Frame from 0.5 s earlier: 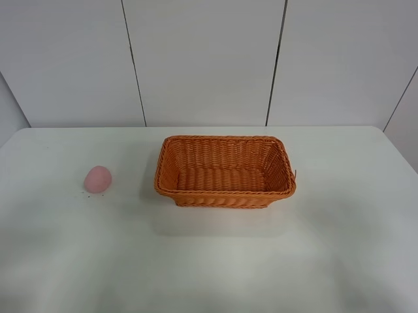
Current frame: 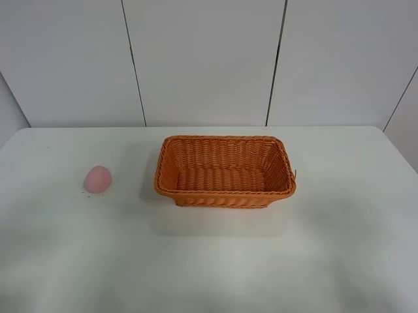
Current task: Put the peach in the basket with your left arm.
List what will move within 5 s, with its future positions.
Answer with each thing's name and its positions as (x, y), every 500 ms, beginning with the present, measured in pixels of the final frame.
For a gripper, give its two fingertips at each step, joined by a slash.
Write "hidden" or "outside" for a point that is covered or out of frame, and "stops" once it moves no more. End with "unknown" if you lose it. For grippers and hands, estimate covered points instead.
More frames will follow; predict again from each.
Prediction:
pink peach: (98, 179) (98, 179) (98, 179) (98, 179) (98, 179) (97, 175) (129, 148) (161, 121) (215, 159) (223, 182) (223, 183)
black robot gripper: outside outside outside (71, 156)/(105, 156) (85, 181)/(114, 181) (89, 175)/(99, 178) (121, 147)/(129, 151) (153, 119)/(161, 124) (207, 157)/(218, 164) (212, 172)/(235, 182) (190, 154)/(221, 165)

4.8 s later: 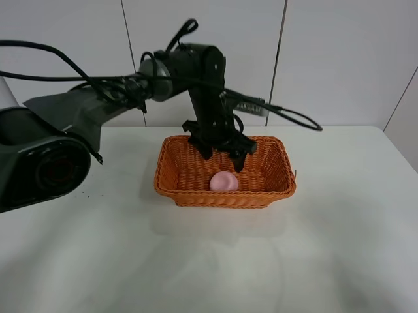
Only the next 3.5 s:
black robot gripper: (207, 160)/(238, 172) (163, 146)/(195, 154) (120, 132)/(152, 136) (76, 119)/(109, 118) (37, 144)/(71, 145) (3, 185)/(35, 189) outside outside

